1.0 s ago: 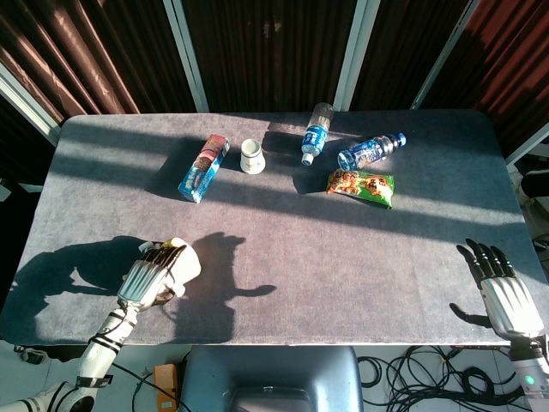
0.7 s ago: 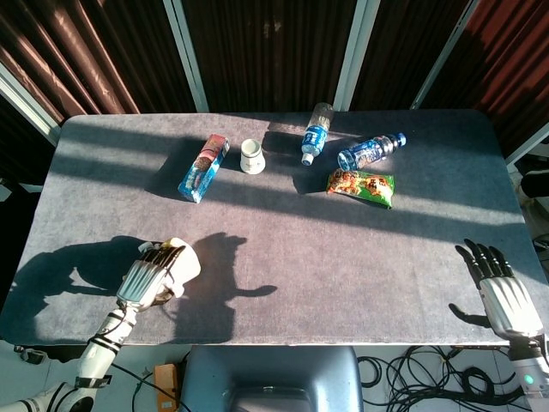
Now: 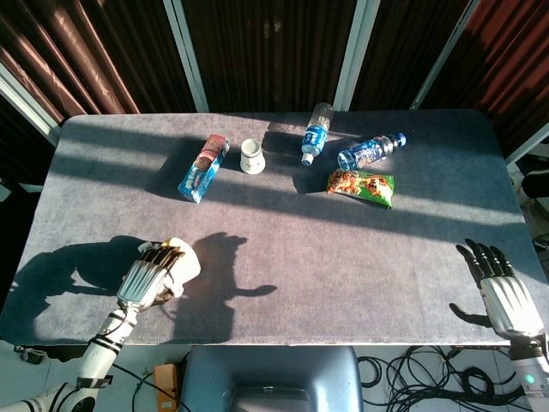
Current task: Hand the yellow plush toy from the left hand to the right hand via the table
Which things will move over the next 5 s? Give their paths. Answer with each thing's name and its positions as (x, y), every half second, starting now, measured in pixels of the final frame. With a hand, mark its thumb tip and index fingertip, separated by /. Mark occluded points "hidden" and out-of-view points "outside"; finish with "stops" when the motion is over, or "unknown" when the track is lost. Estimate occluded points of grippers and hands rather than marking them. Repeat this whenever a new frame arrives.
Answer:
yellow plush toy with striped scarf: (166, 270) (166, 265) (220, 259) (265, 264) (274, 271) (272, 270) (272, 270) (272, 270) (271, 270) (265, 271) (279, 259)
left robot hand: (172, 292)/(184, 251) (175, 286)/(187, 249) (230, 276)/(243, 247) (276, 286)/(295, 258) (278, 291)/(300, 261) (250, 288)/(275, 251) (160, 295)/(175, 249) (117, 311)/(123, 262) (110, 312)/(114, 260) stops
right robot hand: (450, 304)/(456, 245) (450, 305)/(457, 245) (448, 309)/(451, 251) (452, 309)/(456, 249) (452, 309)/(456, 250) (449, 310)/(451, 251) (432, 304)/(431, 246) (363, 294)/(345, 239) (313, 293)/(293, 242) (283, 290)/(269, 245) (298, 278)/(284, 236)

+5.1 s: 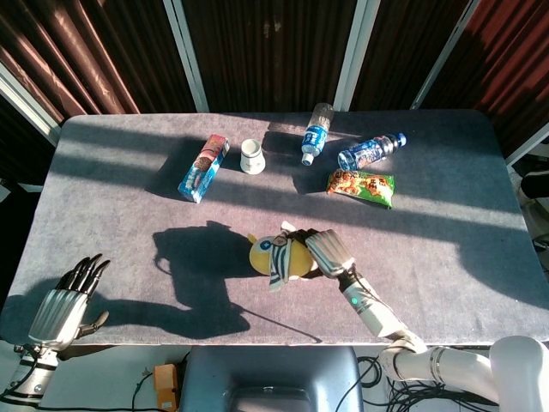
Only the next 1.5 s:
yellow plush toy with striped scarf: (281, 257) (361, 255) (392, 265) (396, 265)
left robot hand: (107, 312)/(110, 261) (111, 317)/(118, 265) (115, 319)/(122, 268) (114, 319)/(121, 269)
right robot hand: (301, 276)/(287, 234) (380, 279)/(369, 234) (407, 290)/(397, 242) (407, 294)/(399, 238)

